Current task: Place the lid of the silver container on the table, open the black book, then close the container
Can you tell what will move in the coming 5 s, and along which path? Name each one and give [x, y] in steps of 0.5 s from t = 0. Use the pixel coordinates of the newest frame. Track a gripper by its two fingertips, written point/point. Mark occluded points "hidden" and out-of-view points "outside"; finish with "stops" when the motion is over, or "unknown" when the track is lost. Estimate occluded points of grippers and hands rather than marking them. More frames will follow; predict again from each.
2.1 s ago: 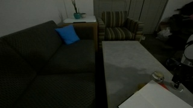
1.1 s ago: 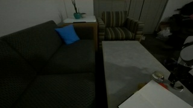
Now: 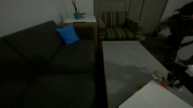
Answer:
round silver lid: [177, 87] [178, 80] [179, 72] [176, 69] [170, 70] [164, 70] [160, 72] [159, 73] [159, 74] [160, 75] [160, 76]
gripper: [180, 85]/[171, 86] [185, 76]/[176, 77] [183, 69]/[175, 70] [178, 65]/[170, 67] [171, 65]/[163, 67] [166, 68]/[159, 70] [162, 70]/[156, 72] [161, 71]/[155, 73] [162, 71]/[156, 74] [163, 73]/[157, 75] [163, 73]/[157, 75]

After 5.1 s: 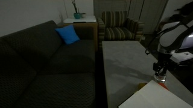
round silver lid: [160, 76] [160, 77] [161, 77] [164, 76] [165, 75] stops
gripper: [163, 73]/[157, 75] [163, 75]/[157, 77] [165, 75]/[157, 78] [171, 73]/[161, 76] [176, 69]/[166, 72] [180, 68]/[170, 72] [183, 68]/[172, 72] [188, 71]/[179, 74] [187, 75]/[184, 76] [184, 77]/[184, 77] [179, 77]/[179, 77]

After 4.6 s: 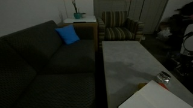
gripper: [183, 77]/[183, 77] [178, 76]/[177, 76] [172, 75]/[172, 75] [167, 76]/[167, 76] [166, 76]/[166, 76] [167, 75]/[167, 76] [167, 76]/[166, 76] [167, 76]/[167, 76] [167, 76]/[167, 76] stops

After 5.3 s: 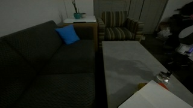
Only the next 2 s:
gripper: [168, 76]/[168, 76] [167, 75]/[167, 75] [169, 74]/[169, 74] [173, 65]/[173, 65] [184, 61]/[179, 63]

